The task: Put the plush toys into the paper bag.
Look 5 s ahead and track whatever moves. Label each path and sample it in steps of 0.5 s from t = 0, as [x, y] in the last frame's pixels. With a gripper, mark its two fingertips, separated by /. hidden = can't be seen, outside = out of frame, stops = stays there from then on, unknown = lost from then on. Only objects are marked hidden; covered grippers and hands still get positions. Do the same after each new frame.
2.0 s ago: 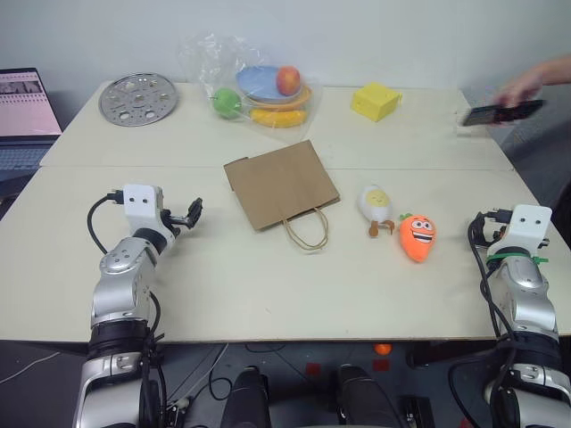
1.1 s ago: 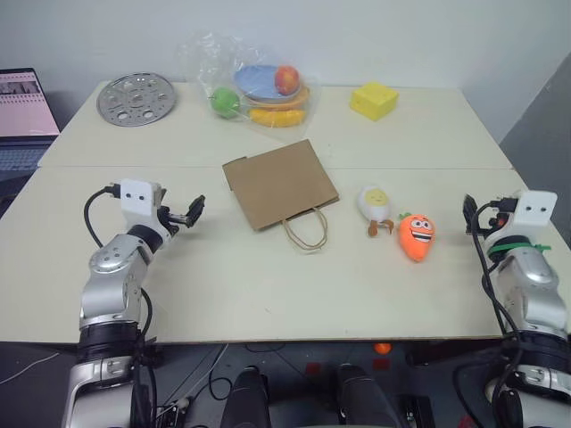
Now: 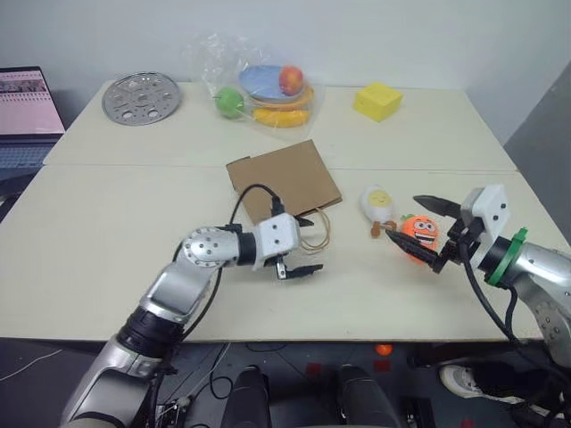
left gripper: [315, 223]/[324, 266] [323, 238]/[326, 252] [319, 202]/[319, 205] [300, 214]/[300, 218] [285, 246]/[285, 249] [310, 234]/[312, 240] [319, 228]/[322, 271] [321, 242]/[321, 258] [325, 214]/[326, 218] [314, 184]/[315, 187] [306, 164]/[306, 167]
right gripper: [385, 231]/[412, 197] [394, 232]/[426, 202] [393, 214]/[426, 184] [382, 218]/[401, 200] [371, 221]/[374, 218] [373, 226]/[376, 224] [373, 253]/[389, 233] [374, 255]/[392, 233] [374, 253]/[393, 231] [336, 225]/[349, 212] [291, 193]/[295, 190]

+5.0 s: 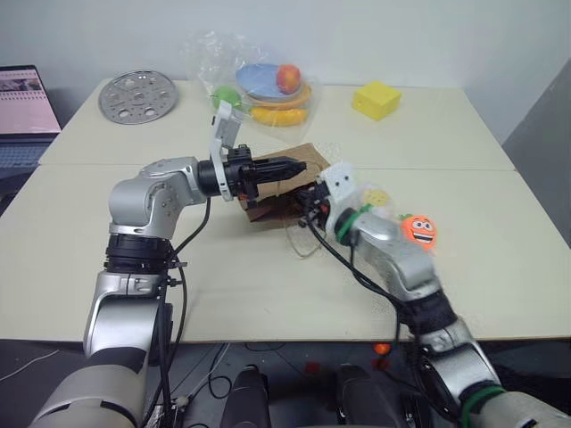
brown paper bag: [282, 183] [277, 185] [264, 161] [276, 175] [277, 173] [277, 173] [277, 173] [277, 173] [278, 176] stops
orange carrot plush: [417, 236] [417, 236] [417, 236] [417, 236] [417, 236] [421, 239] [377, 226] [323, 210] [287, 185] [270, 188] [267, 190]
left gripper: [306, 164]/[306, 167] [278, 92]/[279, 95] [252, 5]/[255, 9] [288, 87]/[290, 91] [293, 100]/[294, 103] [294, 104]/[295, 108] [293, 106]/[294, 109] [293, 105]/[294, 109] [302, 108]/[303, 112] stops
right gripper: [291, 193]/[295, 190] [289, 208]/[294, 204] [288, 210]/[294, 207] [285, 212]/[294, 206] [388, 211]/[427, 196] [398, 243]/[437, 231] [368, 231]/[392, 220] [322, 217]/[339, 205] [286, 190]/[302, 178] [269, 190]/[287, 176] [286, 197]/[311, 181]

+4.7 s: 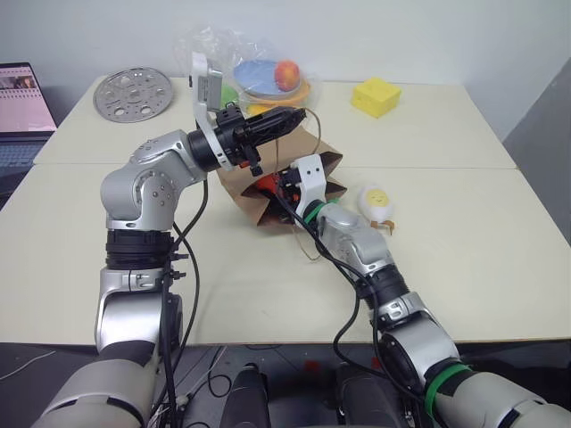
brown paper bag: [280, 177] [280, 177] [280, 177] [280, 177] [280, 177] [281, 178] [283, 178] [282, 179] [281, 179] [296, 178] [319, 178]
orange carrot plush: [268, 190] [266, 190] [264, 191] [263, 191] [263, 191] [264, 191] [266, 191] [265, 192] [264, 192] [281, 190] [307, 192]
white egg plush: [377, 208] [376, 207] [375, 207] [372, 203] [345, 196] [305, 190] [297, 184] [293, 190] [292, 191] [294, 192] hidden
left gripper: [304, 110]/[305, 113] [300, 111]/[301, 114] [296, 112]/[298, 115] [294, 112]/[296, 116] [296, 113]/[298, 117] [301, 115]/[302, 119] [303, 116]/[304, 119] [303, 116]/[304, 119] [303, 116]/[304, 119] [295, 103]/[296, 107] [285, 87]/[287, 91]
right gripper: [262, 192]/[289, 174] [301, 200]/[325, 187] [341, 209]/[362, 199] [366, 212]/[382, 205] [347, 207]/[358, 201] [306, 197]/[317, 189] [297, 190]/[313, 175] [307, 213]/[331, 193] [322, 237]/[339, 226] [330, 192]/[333, 188] [329, 133]/[332, 130]

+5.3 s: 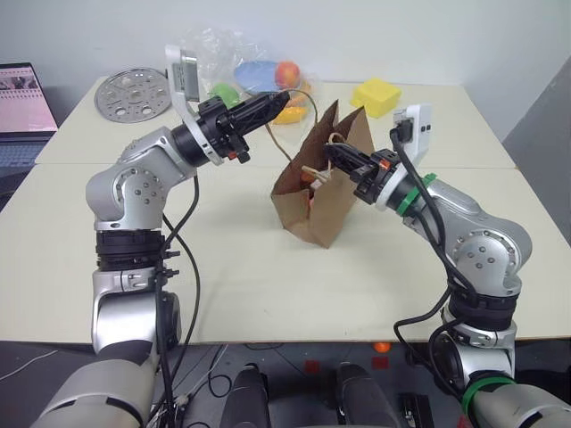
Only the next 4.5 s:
brown paper bag: [323, 179] [294, 166] [306, 179] [323, 191] [327, 195] [329, 196] [333, 197] [338, 186] [337, 212] [335, 224]
orange carrot plush: [311, 200] [284, 185] [296, 195] [310, 207] [316, 213] [318, 213] [319, 214] [319, 208] [319, 228] [318, 237]
left gripper: [288, 93]/[290, 96] [285, 63]/[286, 67] [273, 95]/[281, 104] [249, 136]/[264, 155] [270, 185]/[291, 216] [291, 193]/[319, 224] [296, 200]/[306, 212] [288, 184]/[293, 190] [287, 197]/[293, 213] [277, 197]/[283, 223]
right gripper: [324, 149]/[327, 145] [318, 111]/[320, 107] [329, 139]/[337, 134] [345, 160]/[368, 152] [360, 168]/[386, 145] [353, 239]/[371, 189] [359, 211]/[385, 165] [391, 190]/[419, 146] [401, 199]/[424, 157] [403, 209]/[425, 170]

